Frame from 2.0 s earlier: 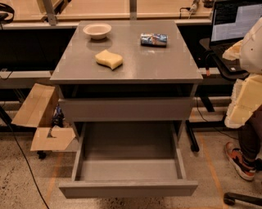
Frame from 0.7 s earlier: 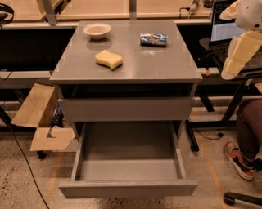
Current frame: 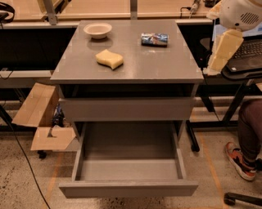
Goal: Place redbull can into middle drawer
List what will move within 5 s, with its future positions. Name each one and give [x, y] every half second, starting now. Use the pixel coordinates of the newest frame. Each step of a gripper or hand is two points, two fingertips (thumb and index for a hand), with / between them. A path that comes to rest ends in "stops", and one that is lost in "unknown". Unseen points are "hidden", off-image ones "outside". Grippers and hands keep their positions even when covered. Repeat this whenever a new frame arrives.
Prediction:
black rolling laptop stand: [229, 96] [229, 96] [229, 96] [229, 96] [229, 96] [229, 96] [229, 96] [229, 96] [229, 96] [232, 98] [237, 109]
robot gripper with yellow fingers: [210, 73]/[208, 16] [190, 65]/[188, 16] [176, 61]/[177, 17] [165, 58]/[170, 20] [158, 56]/[166, 19] [153, 54]/[164, 18] [148, 52]/[163, 17] [147, 52]/[163, 21] [148, 53]/[162, 24] [147, 54]/[160, 26] [146, 53]/[159, 27]
human hand: outside outside outside [201, 17]/[196, 22] [198, 22]/[194, 28] [194, 30]/[190, 37] [196, 36]/[191, 46] [211, 57]/[204, 65] [216, 67]/[214, 74] outside outside

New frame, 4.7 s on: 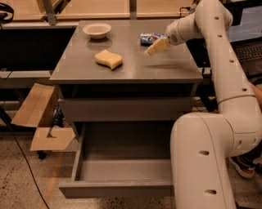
blue and silver Red Bull can: [154, 40] [154, 40] [154, 40] [154, 40] [154, 40] [154, 40] [154, 40] [152, 40] [147, 38] [147, 37] [149, 36]
black rolling laptop stand: [233, 99] [239, 114] [244, 129] [250, 144] [256, 159] [259, 165] [257, 163] [254, 157] [252, 155] stops
robot gripper with yellow fingers: [146, 54]/[160, 27] [146, 52]/[159, 27] [146, 51]/[158, 27] [145, 49]/[157, 26] [145, 46]/[156, 26] [144, 47]/[155, 27] [145, 48]/[154, 29] [147, 46]/[154, 33] [149, 43]/[155, 37] [149, 41]/[154, 35] [152, 40]/[156, 34]

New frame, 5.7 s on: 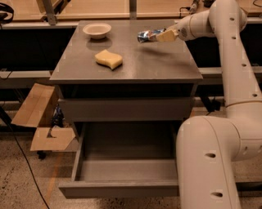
blue and silver Red Bull can: [152, 36] [157, 37] [158, 41] [158, 46] [160, 46] [163, 49] [164, 60] [164, 74] [165, 79] [161, 92] [154, 110]
robot gripper with yellow fingers: [157, 38]/[160, 32] [163, 39]/[166, 32] [164, 42]/[167, 35] [164, 46]/[166, 39] [165, 45]/[168, 39] [170, 49]/[173, 42] [172, 60]/[175, 52] [172, 75]/[175, 66] [173, 80]/[176, 71] [169, 93]/[173, 84] [163, 111]/[166, 102]

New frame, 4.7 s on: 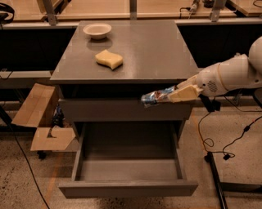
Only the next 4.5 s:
blue and silver Red Bull can: [160, 96] [151, 117] [141, 138] [135, 145] [131, 149] [128, 153] [125, 159] [123, 165] [123, 170] [124, 172]
black rolling laptop stand: [252, 155] [252, 155] [252, 155] [252, 155] [252, 155] [252, 155] [252, 155] [258, 167] hidden hidden
robot gripper with yellow fingers: [168, 98]/[172, 89] [160, 118]/[163, 109] [151, 139]/[154, 130] [145, 146]/[147, 138] [141, 151]/[143, 142] [137, 154]/[139, 145] [134, 160]/[136, 152] [132, 166]/[133, 159] [131, 170]/[133, 163] [131, 172]/[133, 165]

